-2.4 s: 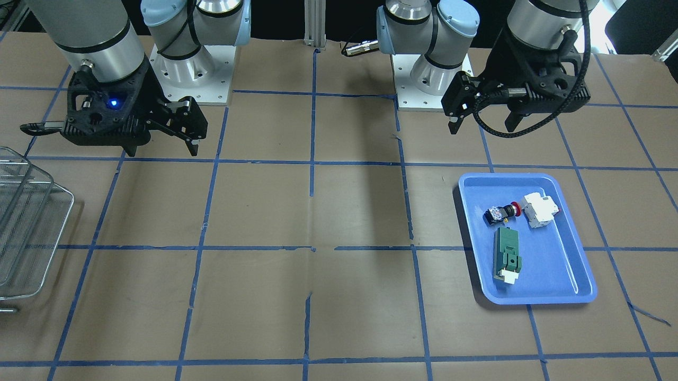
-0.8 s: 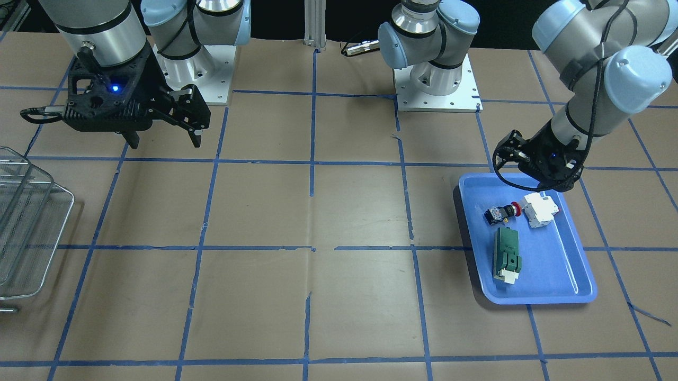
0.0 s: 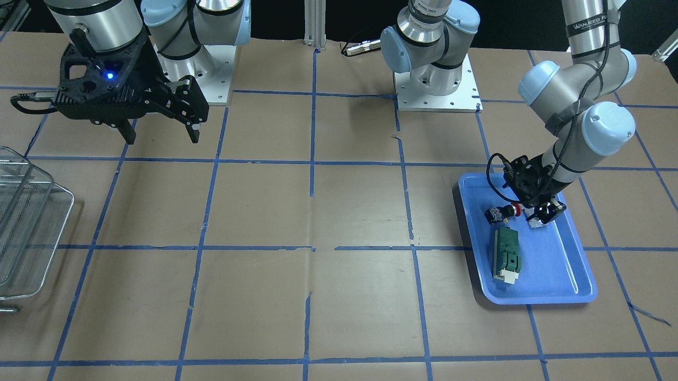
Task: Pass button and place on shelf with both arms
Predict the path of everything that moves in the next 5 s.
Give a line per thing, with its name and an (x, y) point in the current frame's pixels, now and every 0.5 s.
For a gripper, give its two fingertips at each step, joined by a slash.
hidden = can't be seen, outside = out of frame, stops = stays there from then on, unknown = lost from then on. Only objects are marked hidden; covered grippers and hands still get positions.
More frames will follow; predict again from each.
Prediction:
red-capped push button: (502, 213) (502, 213) (502, 213) (502, 212) (500, 208) (467, 197) (413, 178) (367, 160) (321, 143) (299, 133) (289, 131)
robot's left gripper: (526, 218)/(504, 188) (522, 223)/(504, 192) (518, 225)/(501, 195) (512, 222)/(501, 202) (511, 217)/(505, 206) (489, 205)/(485, 193) (405, 186)/(402, 172) (351, 164)/(347, 150) (322, 150)/(318, 135) (316, 143)/(312, 128) (300, 142)/(297, 128)
robot's right gripper: (194, 140)/(136, 141) (191, 145)/(133, 145) (190, 148)/(130, 149) (190, 149)/(131, 152) (185, 148)/(125, 152) (147, 151)/(84, 157) (79, 155)/(20, 165) (104, 135)/(76, 152) (147, 130)/(141, 150) (184, 127)/(176, 151) (245, 121)/(235, 148)

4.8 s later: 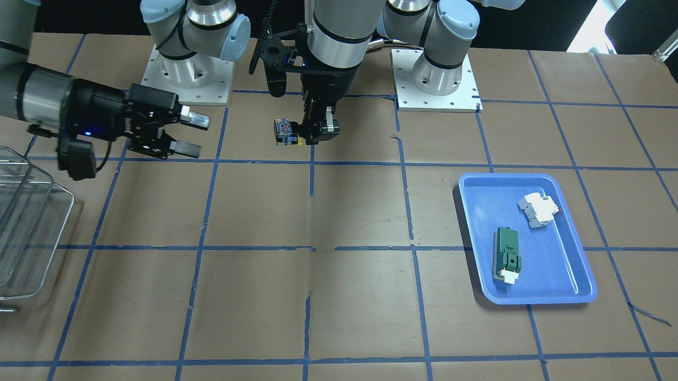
red-capped push button: (296, 131) (282, 131) (279, 131) (277, 131) (276, 131) (260, 132) (241, 132) (182, 139) (90, 150) (28, 158) hidden
robot's left gripper: (308, 141)/(305, 127) (294, 143)/(291, 128) (292, 141)/(289, 127) (292, 141)/(289, 126) (292, 141)/(289, 126) (295, 144)/(288, 117) (325, 133)/(309, 93) (423, 112)/(391, 74) (478, 112)/(428, 90) (478, 121)/(428, 112) (490, 127)/(439, 126)
robot's right gripper: (215, 125)/(206, 151) (258, 123)/(248, 151) (265, 114)/(257, 140) (267, 119)/(260, 141) (268, 127)/(263, 139) (267, 126)/(263, 137) (252, 124)/(245, 136) (178, 127)/(166, 136) (59, 141)/(39, 144) outside outside

